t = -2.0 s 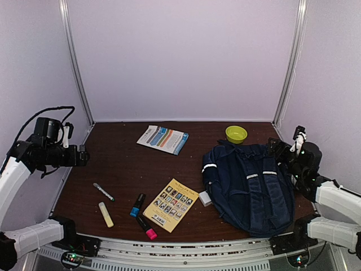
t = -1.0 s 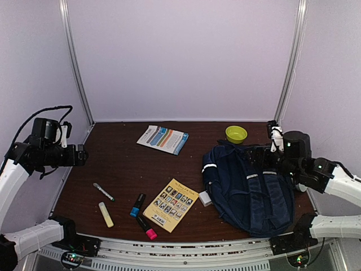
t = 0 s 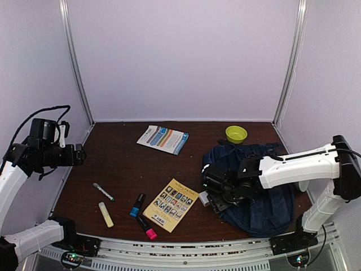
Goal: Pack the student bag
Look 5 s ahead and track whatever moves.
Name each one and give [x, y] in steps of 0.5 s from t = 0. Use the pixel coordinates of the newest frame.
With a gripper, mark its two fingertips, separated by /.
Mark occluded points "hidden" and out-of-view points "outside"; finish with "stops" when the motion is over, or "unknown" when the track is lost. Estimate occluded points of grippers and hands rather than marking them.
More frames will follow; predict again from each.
navy blue backpack: [249, 187] [244, 190] [222, 194] [199, 189] [204, 178] [195, 171] [192, 167] [189, 165] [189, 162] [184, 153] [202, 155]
yellow paperback book: [171, 205] [168, 204] [155, 201] [141, 201] stops
blue-capped highlighter: [138, 205] [138, 205] [132, 205] [121, 206] stops
small white charger block: [205, 198] [205, 198] hidden hidden [157, 185] hidden [157, 185] hidden [157, 185] hidden [157, 185]
left gripper: [86, 156]/[86, 154] [85, 156]/[85, 154] [85, 155]/[85, 154] [91, 154]/[91, 152] [112, 150]/[112, 148] [149, 167]/[149, 164] [162, 174]/[160, 170] [156, 166]/[155, 162] [157, 160]/[157, 157] [158, 143]/[158, 140] [183, 161]/[184, 159]
right gripper: [218, 213]/[209, 200] [207, 209]/[203, 204] [178, 196]/[175, 192] [159, 171]/[157, 167] [176, 153]/[176, 149] [171, 134]/[171, 131] [166, 130]/[166, 126] [166, 127]/[166, 124] [165, 126]/[165, 122] [178, 120]/[178, 116] [215, 149]/[215, 145]

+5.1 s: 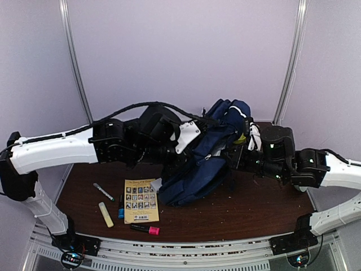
navy blue backpack: [205, 155] [210, 164] [211, 169] [211, 172] [209, 173] [203, 170] [196, 168] [196, 167] [197, 167] [200, 168] [203, 170]
small white charger block: [157, 185] [151, 181] [150, 181] [148, 181] hidden hidden hidden hidden hidden hidden hidden
left gripper: [188, 165]/[189, 163] [188, 178]/[189, 176] [191, 184]/[192, 182] [192, 188]/[193, 185] [188, 189]/[189, 187] [174, 191]/[177, 186] [155, 199]/[163, 186] [165, 204]/[176, 189] [166, 205]/[177, 191] [163, 204]/[172, 191] [161, 204]/[167, 192]
right gripper: [222, 155]/[223, 151] [249, 174]/[250, 169] [235, 178]/[238, 171] [226, 180]/[224, 170] [219, 178]/[216, 172] [207, 175]/[207, 171] [195, 173]/[195, 170] [195, 172]/[195, 169] [195, 172]/[195, 168] [202, 173]/[202, 170] [208, 175]/[208, 171]

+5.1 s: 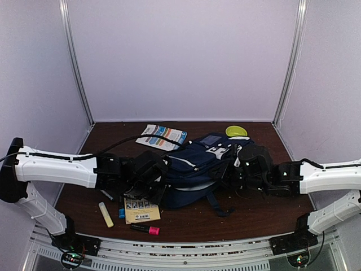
navy blue backpack: [204, 171] [203, 171] [203, 172] [204, 172] [206, 172] [207, 172] [207, 173] [209, 173] [210, 173] [210, 173] [213, 174]
left gripper: [160, 203]/[166, 192] [159, 201]/[164, 194] [158, 196]/[162, 191] [159, 193]/[162, 189] [161, 190]/[163, 187] [161, 188]/[163, 185] [161, 188]/[163, 185] [165, 182]/[166, 179] [168, 180]/[168, 177] [168, 180]/[168, 177] [168, 176]/[168, 173]
right gripper: [210, 175]/[210, 172] [199, 172]/[199, 169] [200, 184]/[199, 181] [210, 186]/[209, 183] [223, 184]/[224, 181] [218, 194]/[213, 186] [203, 206]/[194, 196] [202, 211]/[196, 205] [204, 210]/[199, 205] [203, 208]/[199, 204] [212, 206]/[208, 203]

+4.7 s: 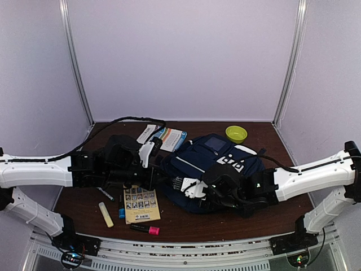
navy blue backpack: [210, 173] [215, 174] [214, 177] [212, 177] [211, 178] [211, 178] [211, 178] [213, 179] [214, 181] [213, 182] [213, 184]
left gripper: [168, 180]/[168, 177] [168, 174]/[168, 171] [168, 177]/[168, 175] [167, 179]/[167, 177] [167, 181]/[167, 179] [167, 182]/[167, 180] [167, 182]/[167, 180] [167, 176]/[167, 173] [168, 172]/[168, 170] [170, 170]/[171, 168] [167, 167]/[169, 163]
right gripper: [203, 207]/[200, 204] [216, 205]/[213, 202] [208, 206]/[203, 197] [190, 198]/[182, 191] [187, 195]/[180, 188] [185, 193]/[181, 187] [183, 190]/[181, 187] [187, 188]/[186, 185] [195, 187]/[193, 184] [198, 184]/[197, 181] [202, 176]/[201, 173]

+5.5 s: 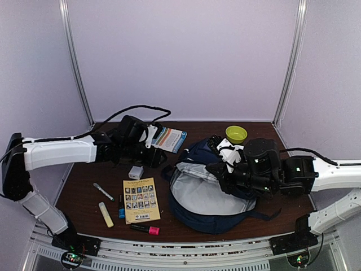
navy blue backpack: [213, 186] [216, 188] [218, 189] [219, 190] [219, 191] [214, 189] [211, 185] [210, 183] stops
left gripper: [164, 164]/[167, 158] [177, 173]/[178, 167] [190, 182]/[188, 177] [197, 183]/[195, 179] [197, 177]/[197, 174] [181, 177]/[182, 173] [148, 177]/[152, 169] [129, 180]/[136, 172] [127, 187]/[135, 183] [127, 189]/[134, 187] [127, 185]/[131, 182]
right gripper: [207, 169]/[206, 166] [209, 175]/[208, 173] [212, 182]/[211, 179] [215, 186]/[216, 183] [218, 193]/[221, 191] [219, 189]/[220, 186] [219, 191]/[219, 188] [221, 193]/[221, 190] stops

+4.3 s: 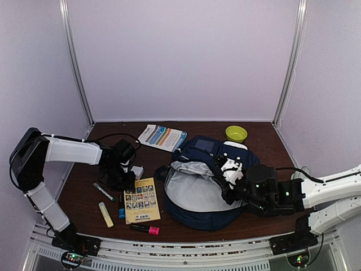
yellow paperback book: [141, 200] [139, 200] [137, 199] [140, 196] [147, 192] [166, 190] [176, 191] [185, 192] stops
left gripper: [127, 191]/[135, 189] [127, 186]/[132, 184] [126, 182]/[130, 178] [131, 177]/[132, 174] [139, 171]/[139, 169] [157, 167]/[158, 164] [163, 171]/[166, 162] [168, 175]/[174, 160] [169, 189]/[173, 179] [169, 203]/[172, 198] [169, 203]/[171, 199]
right gripper: [223, 194]/[222, 191] [222, 194]/[221, 190] [221, 193]/[220, 190] [217, 187]/[217, 183] [214, 178]/[213, 175] [213, 168]/[213, 165] [219, 166]/[218, 163] [224, 164]/[223, 161] [221, 165]/[221, 161] [218, 165]/[218, 162] [217, 166]/[217, 162]

